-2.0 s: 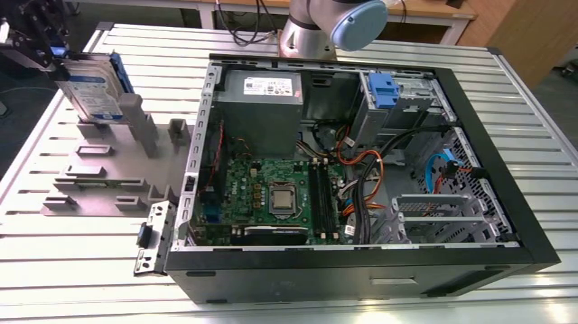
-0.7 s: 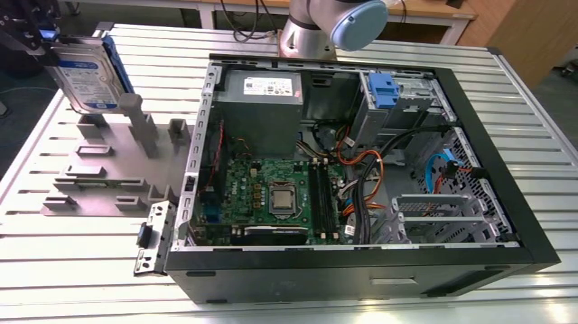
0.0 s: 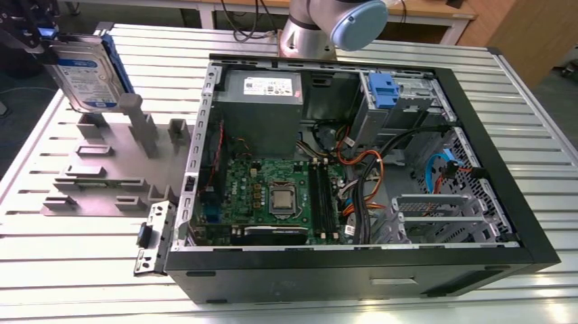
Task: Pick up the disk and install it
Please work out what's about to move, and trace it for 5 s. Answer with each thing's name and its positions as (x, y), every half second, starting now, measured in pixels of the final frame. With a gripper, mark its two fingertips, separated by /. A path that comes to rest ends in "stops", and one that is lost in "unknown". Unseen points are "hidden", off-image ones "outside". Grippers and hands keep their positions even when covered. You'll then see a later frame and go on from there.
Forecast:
gripper: (60, 53)/(52, 64) (59, 51)/(51, 62) (58, 50)/(50, 61) (58, 49)/(50, 60) (56, 47)/(49, 59) (56, 46)/(48, 57) stops

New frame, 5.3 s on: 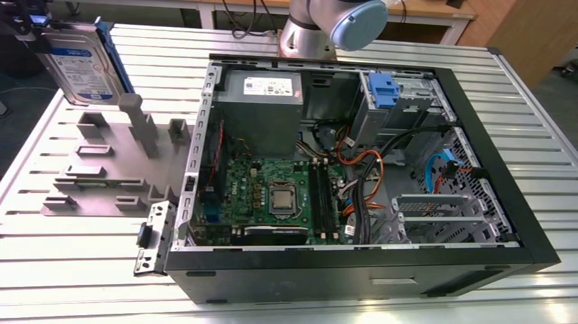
gripper: (53, 42)/(45, 53) (51, 39)/(43, 50) (51, 38)/(42, 49) (50, 36)/(41, 47) (49, 35)/(41, 47) (49, 35)/(40, 46) stops

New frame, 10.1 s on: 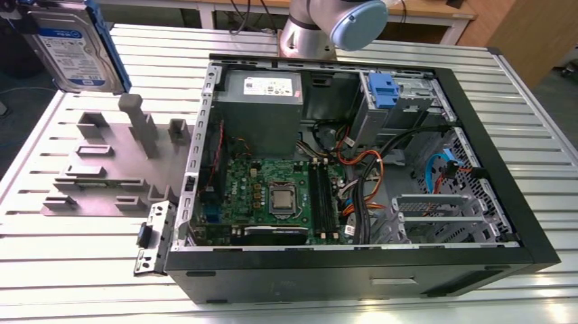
hard disk in blue caddy: (76, 50) (75, 49) (75, 48) (75, 48) (75, 48) (75, 48) (74, 46) (73, 44) (71, 41) stops
gripper: (42, 23)/(33, 34) (42, 23)/(33, 34) (41, 22)/(32, 33) (41, 21)/(32, 32) (40, 21)/(31, 32) (40, 21)/(31, 32) (40, 20)/(30, 30) (37, 15)/(27, 26) (35, 13)/(26, 23) (34, 11)/(25, 22) (33, 8)/(23, 19)

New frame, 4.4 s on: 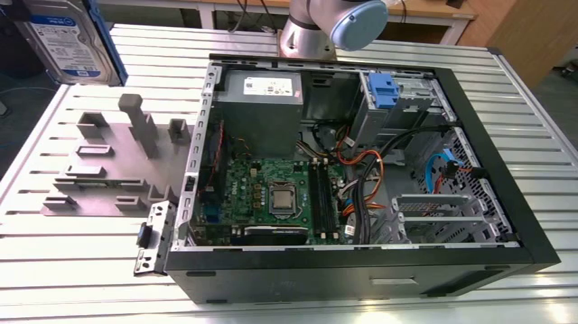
hard disk in blue caddy: (71, 40) (71, 38) (70, 37) (70, 37) (70, 37) (69, 36) (68, 35) (67, 33) (67, 32) stops
gripper: (35, 11)/(25, 22) (33, 9)/(23, 20) (33, 8)/(23, 19) (32, 7)/(22, 18) (32, 7)/(22, 17) (31, 6)/(21, 17) (30, 4)/(20, 15) (29, 2)/(19, 13) (28, 1)/(18, 12) outside/(17, 10) outside/(16, 8)

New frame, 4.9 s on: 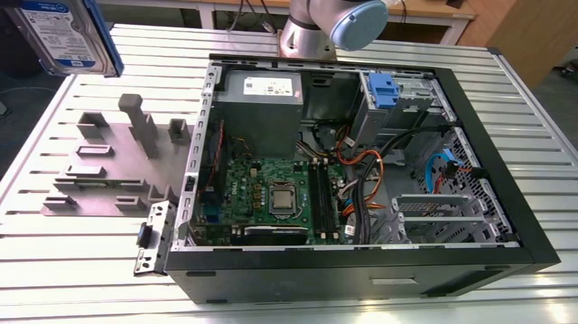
hard disk in blue caddy: (65, 29) (64, 27) (62, 23) (60, 19) (58, 14) (56, 11) (55, 10) (53, 12) stops
gripper: outside/(16, 8) outside/(14, 6) outside/(12, 2) outside outside outside outside outside outside stops

